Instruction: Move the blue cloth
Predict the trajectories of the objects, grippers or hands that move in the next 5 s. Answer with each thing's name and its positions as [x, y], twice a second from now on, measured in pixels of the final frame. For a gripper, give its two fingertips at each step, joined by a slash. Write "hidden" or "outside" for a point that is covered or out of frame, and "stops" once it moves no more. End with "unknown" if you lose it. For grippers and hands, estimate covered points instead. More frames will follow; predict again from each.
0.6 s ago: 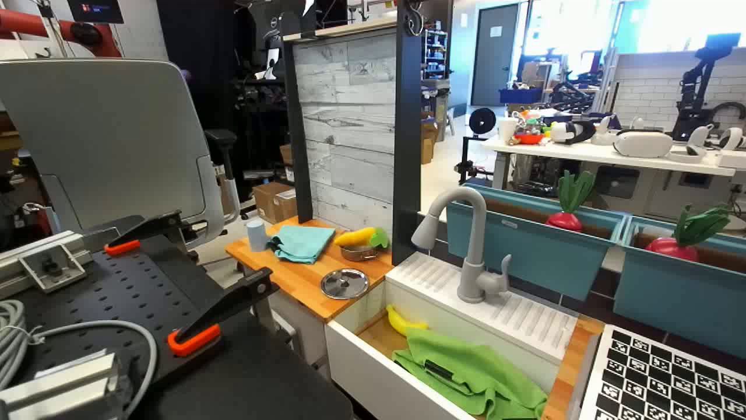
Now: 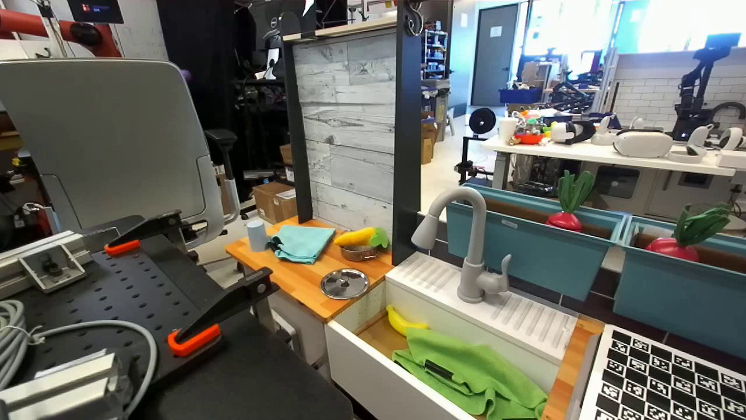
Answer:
gripper: outside outside outside/[184, 6] [223, 107]/[238, 101] [251, 165]/[263, 151] [265, 195]/[276, 181] [285, 215]/[296, 202] [285, 217]/[296, 204] [282, 221]/[294, 208] [287, 233]/[298, 219] [295, 240]/[306, 227]

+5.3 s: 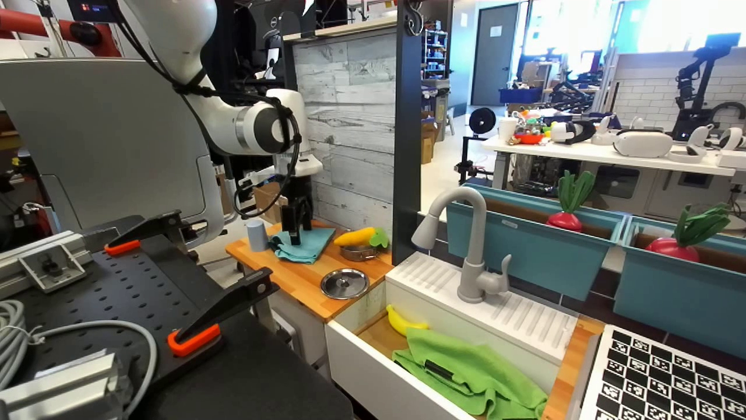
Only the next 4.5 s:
light blue cloth: [302, 243] [302, 243] [302, 243] [300, 246] [298, 254] [296, 263] [295, 268] stops
gripper: [297, 244]/[307, 231] [300, 249]/[310, 236] [299, 255]/[309, 241] [299, 260]/[310, 245] [295, 271]/[309, 255] [289, 282]/[308, 262] [287, 286]/[308, 266] [286, 282]/[308, 263] [288, 254]/[310, 238] [278, 233]/[301, 218]

